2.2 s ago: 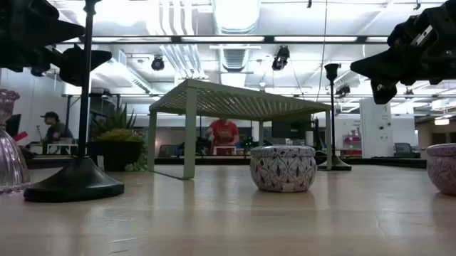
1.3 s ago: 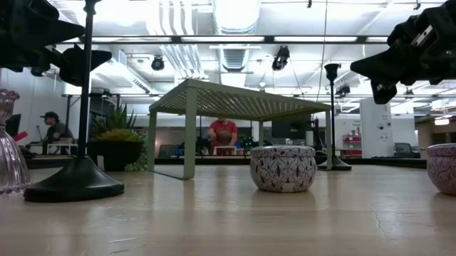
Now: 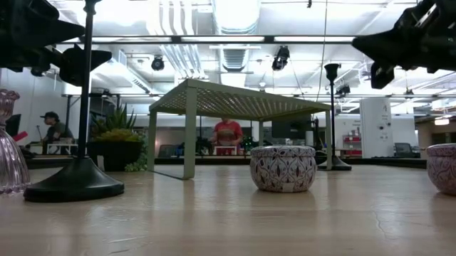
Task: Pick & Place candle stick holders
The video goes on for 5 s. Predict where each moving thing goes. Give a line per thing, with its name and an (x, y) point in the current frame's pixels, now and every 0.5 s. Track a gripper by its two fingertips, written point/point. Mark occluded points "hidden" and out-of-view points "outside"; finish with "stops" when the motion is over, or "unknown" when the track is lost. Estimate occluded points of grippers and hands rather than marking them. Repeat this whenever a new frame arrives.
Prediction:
black metal candlestick holder: (333, 117) (333, 117) (333, 117) (333, 117) (333, 117) (333, 117) (333, 117) (330, 111) (316, 95) (296, 76) (276, 57)
robot's right gripper: (351, 43)/(351, 43) (339, 71)/(339, 71) (337, 95)/(340, 99) (335, 85)/(339, 89) (331, 85)/(336, 88) (328, 87)/(333, 90) (324, 92)/(327, 94) (320, 86)/(320, 86) (310, 65)/(311, 65) (305, 30)/(305, 30) (269, 28)/(269, 28)

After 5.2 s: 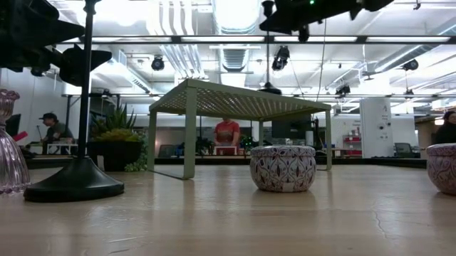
black metal candlestick holder: (268, 49) (262, 63) (259, 70) stops
robot's right gripper: (259, 27)/(259, 28) (249, 46)/(249, 46) (252, 51)/(252, 51) (251, 51)/(252, 52) (251, 50)/(255, 54) (261, 50)/(267, 55) (283, 13)/(283, 23) outside outside outside outside

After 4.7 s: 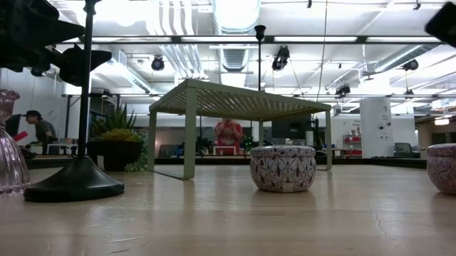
black metal candlestick holder: hidden hidden hidden hidden hidden hidden hidden hidden hidden (315, 6) (298, 19)

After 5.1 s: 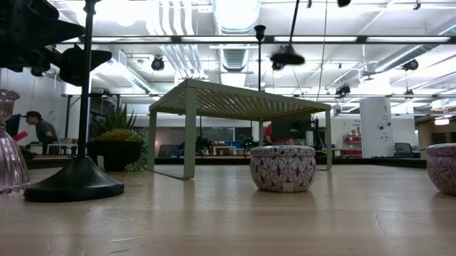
black metal candlestick holder: (294, 23) (281, 46) (280, 62) (277, 65) stops
robot's right gripper: outside (275, 29)/(276, 30) (274, 46)/(275, 46) (271, 47)/(271, 47) (269, 50)/(270, 50) (269, 50)/(270, 51) (269, 50)/(271, 52) (270, 51)/(271, 52) (270, 51)/(271, 51) (270, 51)/(271, 51) (271, 54)/(274, 56)

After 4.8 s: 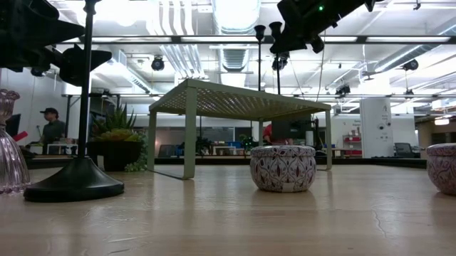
robot's right gripper: (270, 51)/(272, 52) (274, 53)/(279, 56) (300, 38)/(302, 48) outside outside outside outside outside outside outside outside

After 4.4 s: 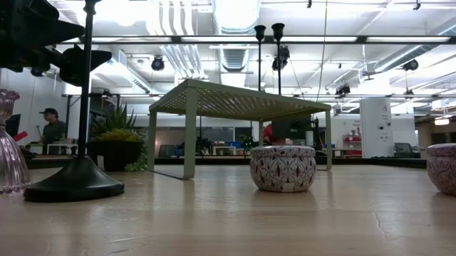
pink glass candlestick holder: hidden hidden hidden (281, 49) (271, 72) (268, 69) (277, 68) (283, 74) (281, 77) (278, 79) (278, 79)
robot's right gripper: outside outside outside (295, 34)/(296, 35) (282, 57)/(283, 58) (278, 53)/(278, 54) (287, 49)/(288, 50) (294, 58)/(295, 59) (290, 63)/(291, 64) (284, 60)/(289, 65) (277, 53)/(281, 58)

